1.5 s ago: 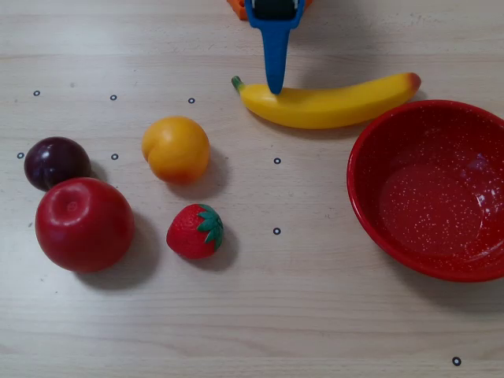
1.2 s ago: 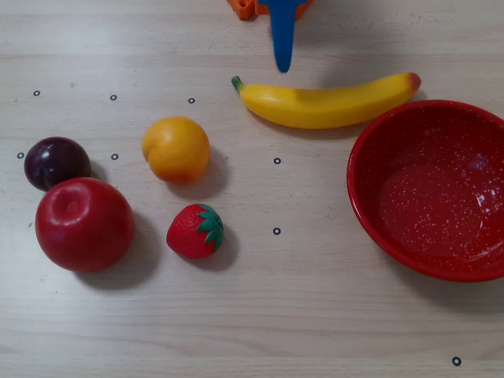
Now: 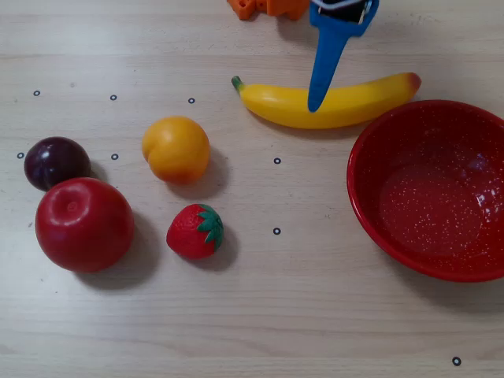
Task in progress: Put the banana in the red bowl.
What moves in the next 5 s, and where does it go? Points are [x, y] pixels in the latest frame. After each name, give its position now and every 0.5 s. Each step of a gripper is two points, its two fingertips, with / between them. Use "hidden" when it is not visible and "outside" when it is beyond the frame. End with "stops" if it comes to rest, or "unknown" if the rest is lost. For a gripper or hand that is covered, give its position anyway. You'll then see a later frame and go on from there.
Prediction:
yellow banana: [325, 105] [325, 105] [325, 105] [325, 105] [325, 105] [325, 105] [325, 105] [325, 105] [332, 110] [330, 89] [326, 54]
blue robot gripper: [313, 110]/[312, 105] [323, 136]/[321, 113] [332, 147]/[329, 111] [329, 155]/[328, 106] [331, 162]/[329, 100] [328, 161]/[328, 96] [324, 158]/[328, 92] [320, 155]/[327, 89] [324, 148]/[330, 98] [320, 126]/[327, 80] [313, 92]/[322, 46]

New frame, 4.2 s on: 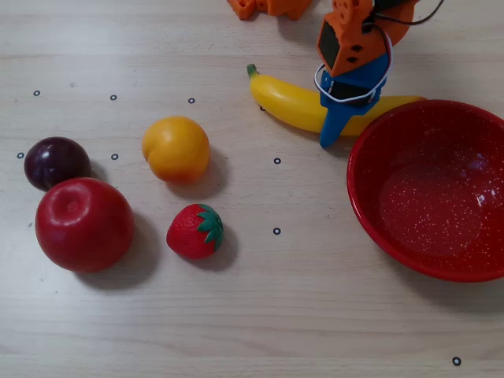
yellow banana: [333, 111] [329, 75] [331, 37] [367, 25] [428, 81] [446, 151] [445, 181] [455, 168] stops
blue robot gripper: [324, 146]/[331, 100] [318, 113]/[325, 67] [324, 77]/[329, 29] [383, 61]/[365, 14] [472, 102]/[420, 68] [485, 175]/[432, 143] [502, 191]/[434, 161] [478, 164]/[445, 151] [419, 109]/[409, 106] [332, 106]/[328, 104] [295, 106]/[293, 105]

